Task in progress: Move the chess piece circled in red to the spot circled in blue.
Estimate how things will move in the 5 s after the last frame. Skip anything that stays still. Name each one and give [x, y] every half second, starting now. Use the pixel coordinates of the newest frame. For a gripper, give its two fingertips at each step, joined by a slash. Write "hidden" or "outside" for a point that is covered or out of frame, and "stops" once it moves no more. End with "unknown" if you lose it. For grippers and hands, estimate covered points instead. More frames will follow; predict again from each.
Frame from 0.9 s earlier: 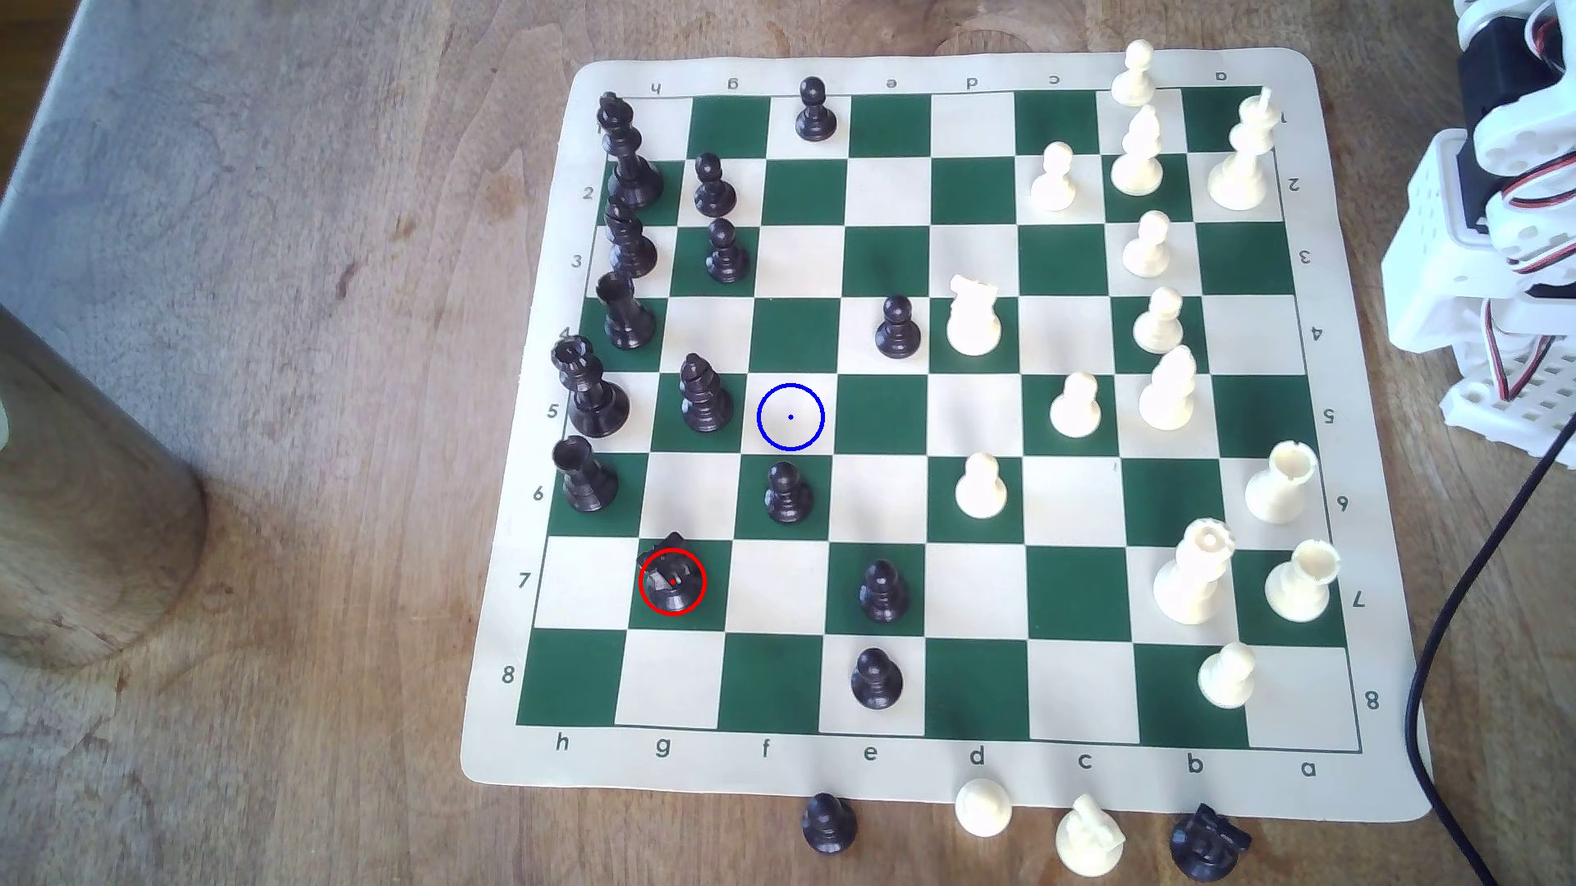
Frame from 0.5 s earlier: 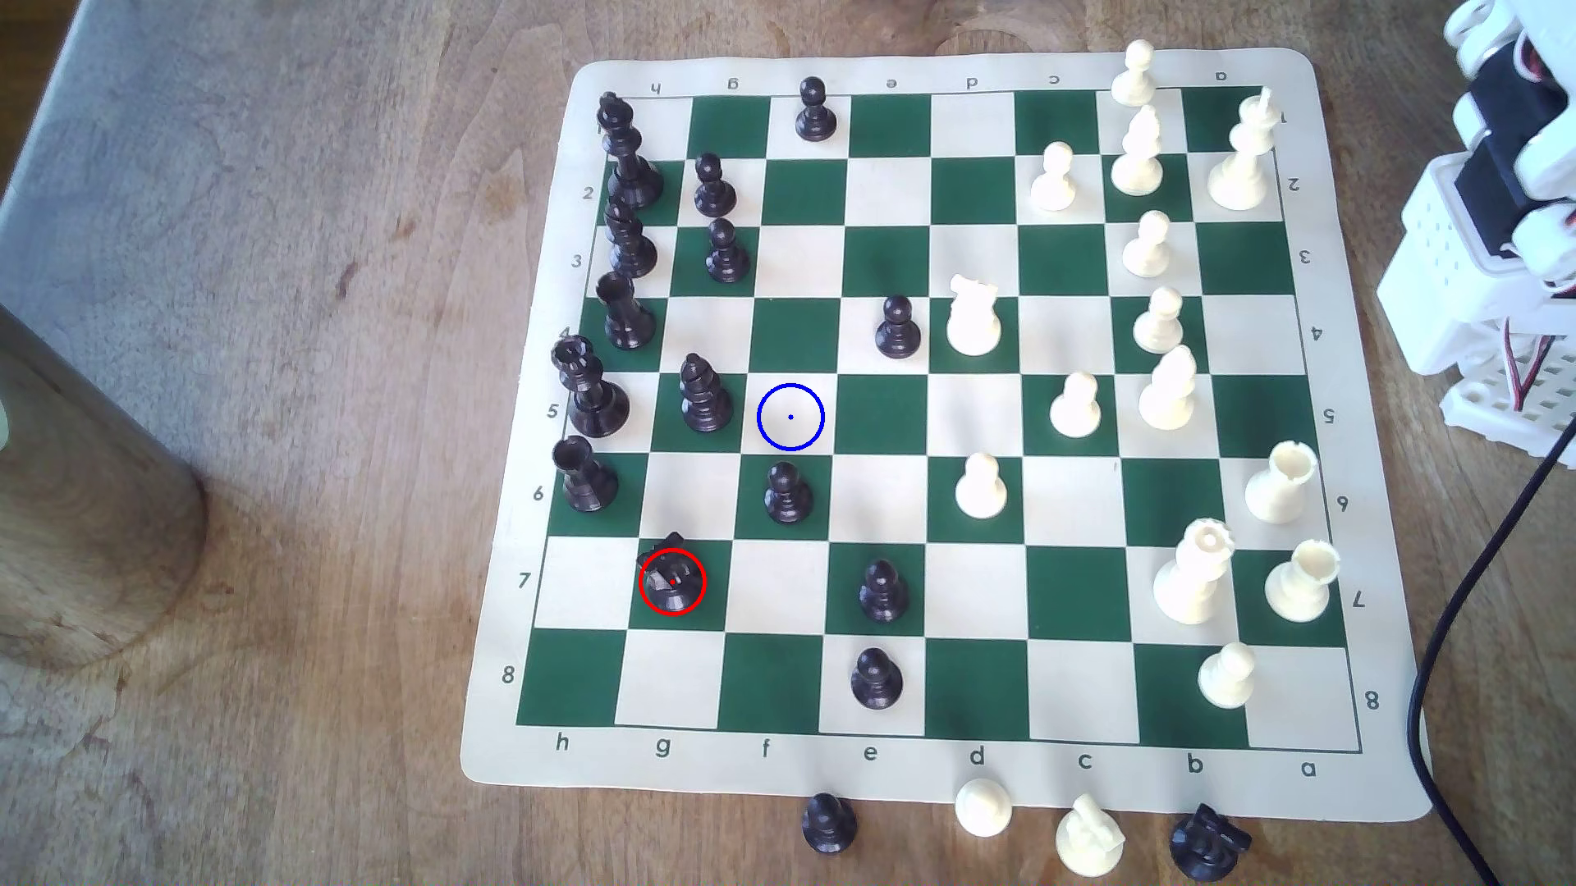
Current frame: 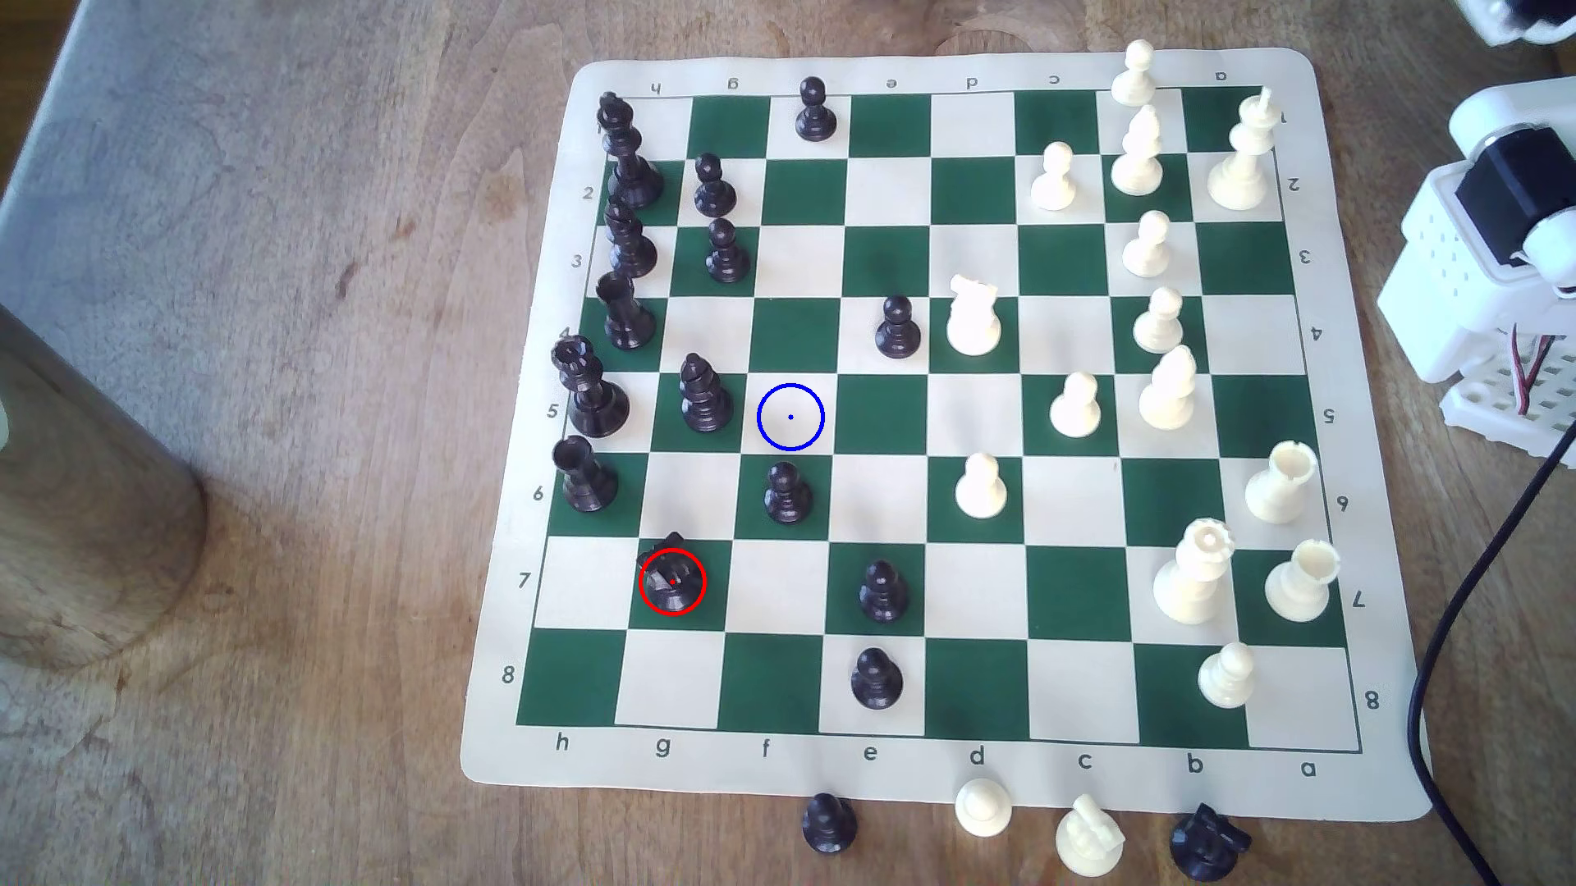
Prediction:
black chess knight: [672, 573] [672, 573] [672, 573] [672, 573] [672, 573] [669, 570] [665, 566] [675, 537] [706, 472] [737, 406] [762, 373]
gripper: outside [1027, 168]/[1027, 169] [811, 346]/[829, 386] [726, 432]/[750, 494] [654, 475]/[676, 532] [642, 536]/[664, 593] [649, 564]/[664, 599] [629, 557]/[632, 565] [603, 469]/[605, 477] [732, 371]/[733, 378] [740, 348]/[741, 356]

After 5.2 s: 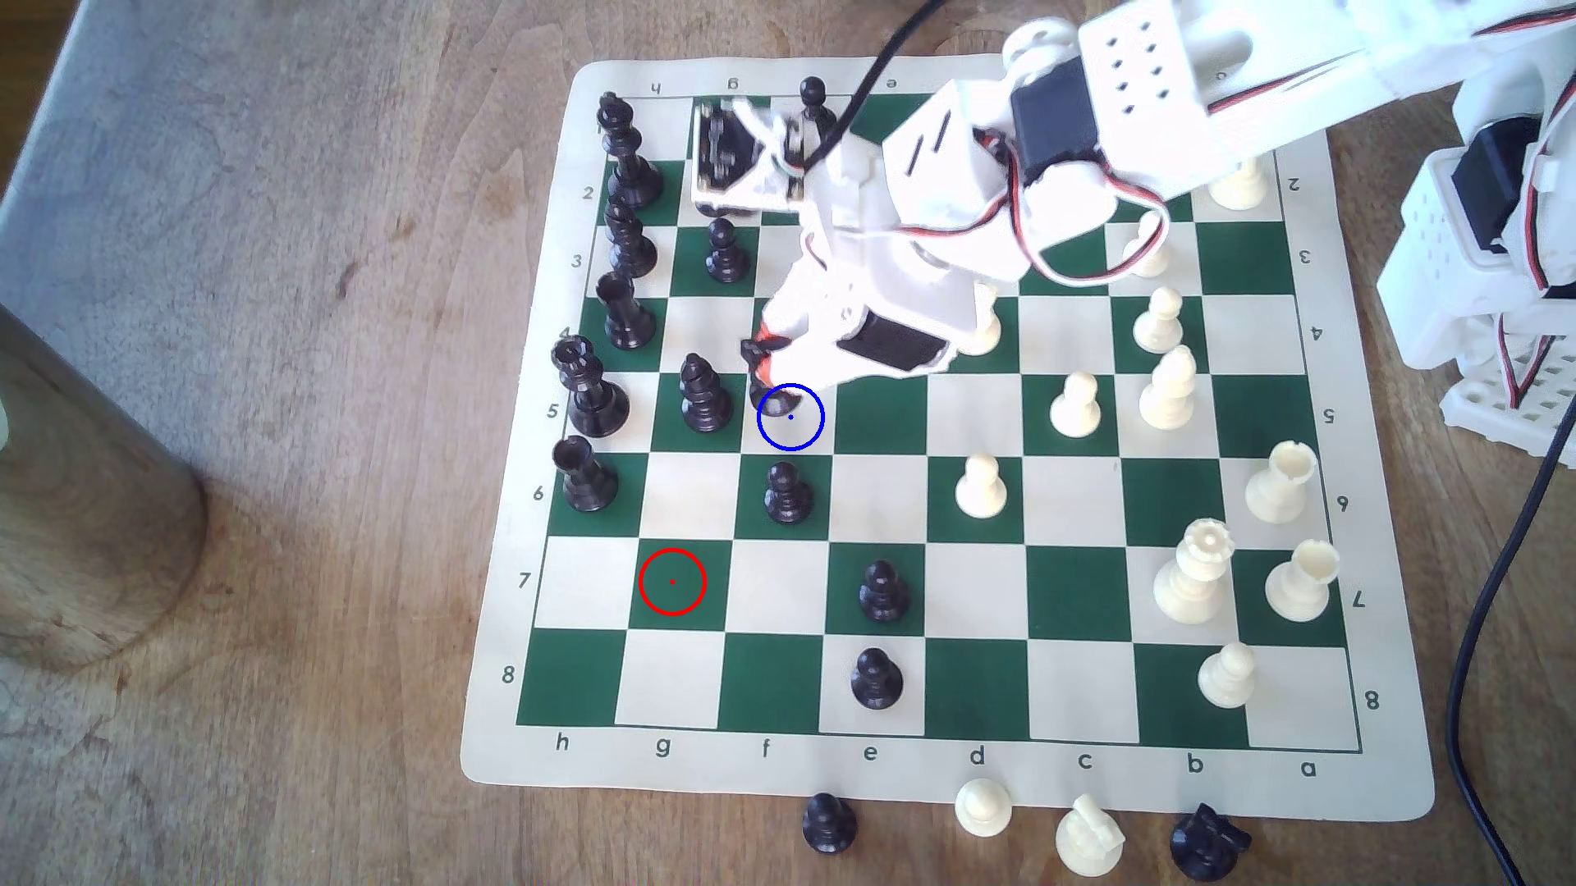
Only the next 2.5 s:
black chess knight: [768, 379] [783, 409] stops
gripper: [746, 363]/[747, 370] [757, 397]/[757, 404] [757, 389]/[761, 421] [827, 366]/[832, 407] [1032, 333]/[1042, 373] [1067, 276]/[1067, 277]

